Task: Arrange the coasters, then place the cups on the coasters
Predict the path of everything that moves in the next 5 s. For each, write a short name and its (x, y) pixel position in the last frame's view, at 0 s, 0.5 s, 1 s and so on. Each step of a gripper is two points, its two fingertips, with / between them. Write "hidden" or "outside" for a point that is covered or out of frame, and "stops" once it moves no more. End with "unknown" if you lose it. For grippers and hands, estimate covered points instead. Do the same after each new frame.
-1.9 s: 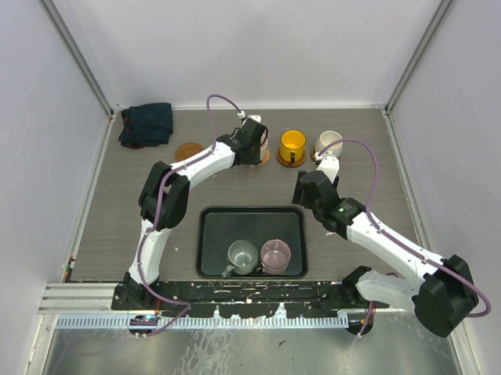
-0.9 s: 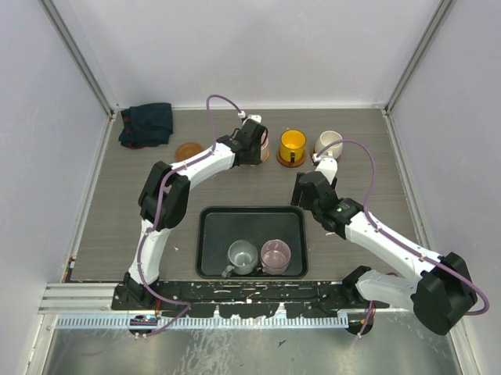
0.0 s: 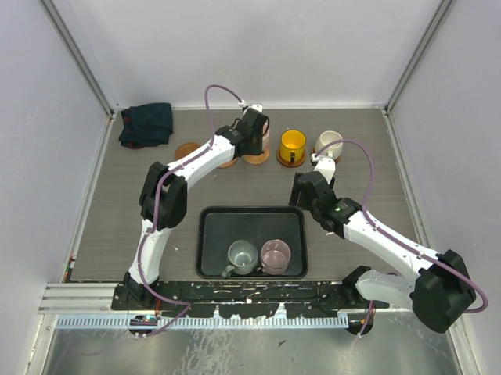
robot's left gripper: (255, 149)/(257, 149) (254, 153)/(256, 153) (253, 154)/(256, 154) (255, 155)/(258, 155) (254, 157)/(257, 157) (253, 157)/(258, 157) (248, 159)/(261, 159) (237, 153)/(258, 152) (214, 207)/(235, 215) (220, 234)/(238, 248) (225, 257)/(240, 272)
robot's right gripper: (294, 194)/(313, 196) (293, 195)/(312, 197) (293, 196)/(312, 198) (292, 196)/(311, 198) (292, 196)/(310, 198) (291, 197)/(309, 199) (290, 197)/(309, 199) (293, 193)/(314, 195) (314, 176)/(340, 183) (315, 176)/(342, 184) (316, 181)/(343, 189)

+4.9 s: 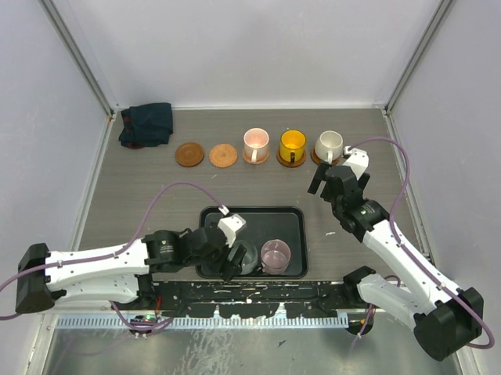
grey mug: (242, 257) (242, 257) (243, 256) (241, 238) (224, 195) (217, 156) (221, 143) (223, 145) stops
robot's left gripper: (224, 253)/(241, 270) (224, 264)/(234, 272) (230, 266)/(234, 269) (224, 248)/(228, 251) (205, 201)/(210, 202) (208, 160)/(212, 160) (217, 153)/(221, 154) (218, 156)/(222, 156) stops
robot's right gripper: (317, 180)/(344, 188) (314, 185)/(341, 192) (313, 187)/(339, 194) (312, 189)/(339, 196) (311, 188)/(338, 195) (311, 189)/(338, 195) (308, 189)/(334, 195) stops

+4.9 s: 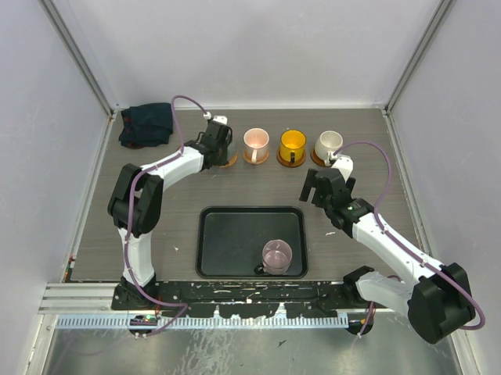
robot's left gripper: (218, 159)/(222, 159) (218, 159)/(222, 159) (217, 161)/(221, 161) (216, 161)/(223, 161) (210, 156)/(227, 156) (204, 159)/(226, 160) (231, 215)/(248, 231) (248, 247)/(261, 268) (253, 257)/(266, 279) (258, 256)/(269, 273) (259, 262)/(264, 269)
robot's right gripper: (306, 190)/(332, 196) (305, 191)/(331, 196) (304, 192)/(330, 198) (304, 192)/(330, 198) (304, 192)/(329, 198) (305, 192)/(331, 198) (305, 192)/(331, 198) (306, 196)/(331, 202) (308, 200)/(333, 206) stops

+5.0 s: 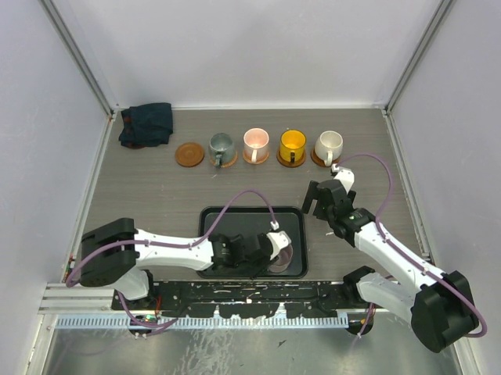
mauve mug with black handle: (277, 255) (278, 255) (279, 253) (271, 240) (240, 182) (185, 147) (178, 145) (184, 141) stops
robot's left gripper: (259, 262)/(263, 269) (260, 260)/(266, 269) (263, 260)/(266, 265) (260, 253)/(262, 257) (227, 190)/(231, 192) (177, 162)/(181, 162) (179, 160)/(182, 160) (186, 150)/(189, 150) (186, 152)/(190, 151) (186, 155)/(189, 155) (183, 155)/(186, 155)
robot's right gripper: (306, 203)/(332, 210) (306, 204)/(331, 210) (305, 205)/(330, 211) (305, 205)/(330, 211) (306, 203)/(330, 209) (307, 200)/(332, 205) (314, 188)/(340, 195) (312, 190)/(338, 196) (310, 190)/(337, 196) stops

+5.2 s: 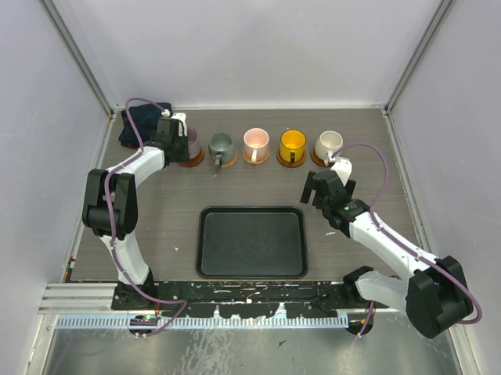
robot's left gripper: (183, 156)/(187, 156) (184, 160)/(187, 160) (183, 160)/(188, 160) (182, 157)/(188, 157) (179, 157)/(190, 157) (171, 149)/(184, 149) (169, 167)/(183, 166) (142, 182)/(171, 176) (119, 202)/(151, 193) (104, 210)/(136, 197) (102, 212)/(134, 198)
robot's right gripper: (308, 193)/(334, 198) (308, 192)/(334, 198) (307, 192)/(333, 198) (306, 192)/(332, 198) (305, 192)/(331, 198) (305, 191)/(331, 197) (312, 186)/(339, 192) (353, 171)/(380, 187) (369, 171)/(395, 191) (379, 173)/(405, 195) (378, 174)/(404, 195)

